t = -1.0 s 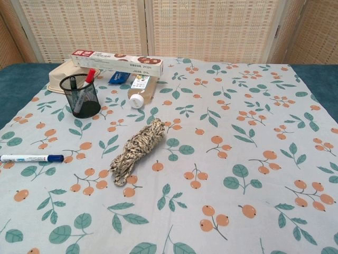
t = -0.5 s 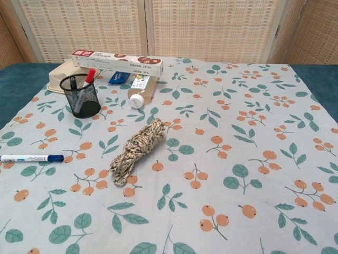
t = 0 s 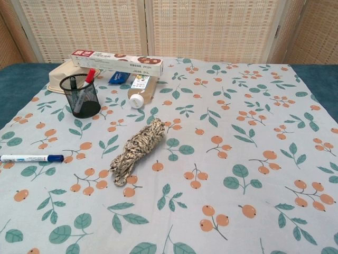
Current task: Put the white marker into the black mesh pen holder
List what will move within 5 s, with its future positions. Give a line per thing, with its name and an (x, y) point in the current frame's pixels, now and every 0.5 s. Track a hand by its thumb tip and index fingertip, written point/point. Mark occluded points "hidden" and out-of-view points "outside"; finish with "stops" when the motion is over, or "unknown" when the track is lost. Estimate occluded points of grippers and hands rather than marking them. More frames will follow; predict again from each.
white marker with blue cap: (32, 158) (32, 158) (32, 158) (32, 158) (32, 158) (32, 158) (30, 153) (15, 93) (19, 30) (58, 28) (79, 53)
five-fingered robot hand: outside outside (50, 153)/(69, 126) (53, 159)/(69, 136) (53, 163)/(67, 146) (51, 163)/(62, 152) (48, 156)/(59, 148) (24, 89)/(32, 77) (2, 28)/(7, 12) outside (73, 34)/(80, 22)

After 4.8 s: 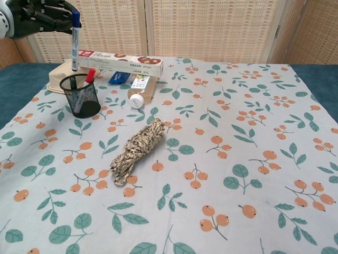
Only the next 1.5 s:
white marker with blue cap: (76, 41) (83, 71) (86, 83) (86, 83)
five-fingered robot hand: (71, 24)/(78, 16) (75, 49)/(84, 32) (63, 48)/(76, 23) outside

